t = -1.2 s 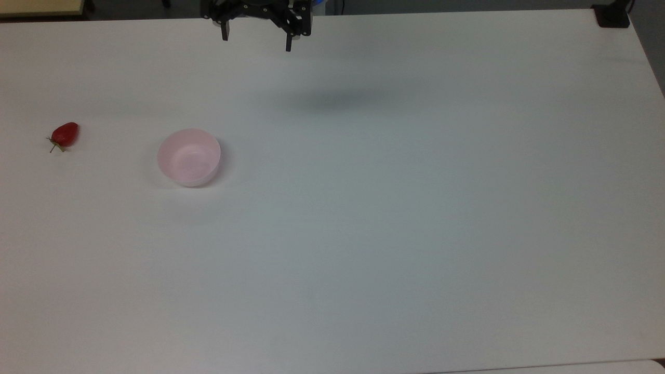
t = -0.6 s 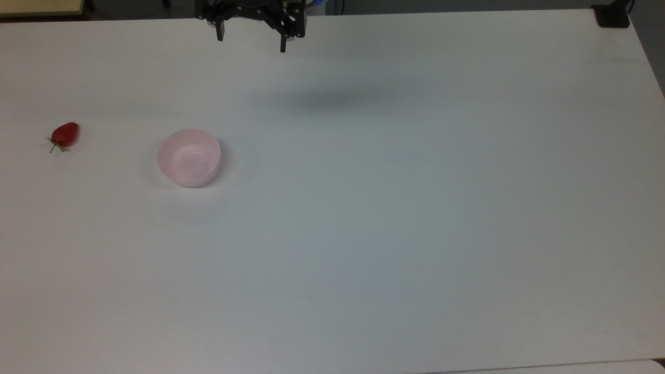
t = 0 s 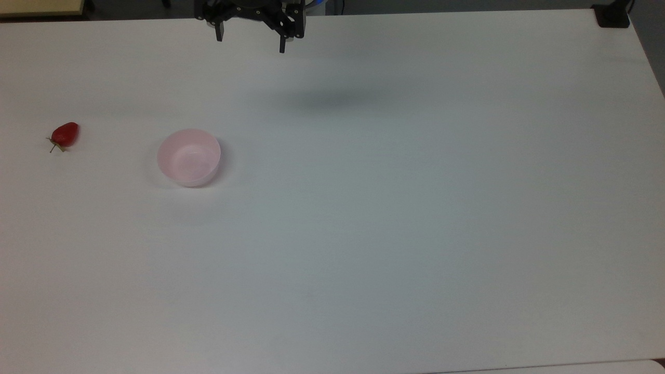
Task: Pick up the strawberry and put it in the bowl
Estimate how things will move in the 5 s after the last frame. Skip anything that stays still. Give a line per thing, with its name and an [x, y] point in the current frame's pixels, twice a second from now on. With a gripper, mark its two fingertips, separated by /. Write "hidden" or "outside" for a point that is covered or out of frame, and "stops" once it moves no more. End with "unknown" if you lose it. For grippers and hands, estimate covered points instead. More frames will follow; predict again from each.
red strawberry: [64, 135] [64, 135] [64, 135] [64, 135] [64, 135] [64, 135] [64, 135] [68, 137] [117, 147] [188, 163] [195, 160]
gripper: [223, 38]/[279, 49] [219, 38]/[275, 49] [210, 54]/[265, 60] [154, 64]/[209, 69] [82, 82]/[134, 89] [48, 107]/[92, 115] [47, 129]/[83, 137] [54, 139]/[73, 145] [107, 146]/[129, 151] [178, 167]/[200, 172] [172, 153]/[204, 161]

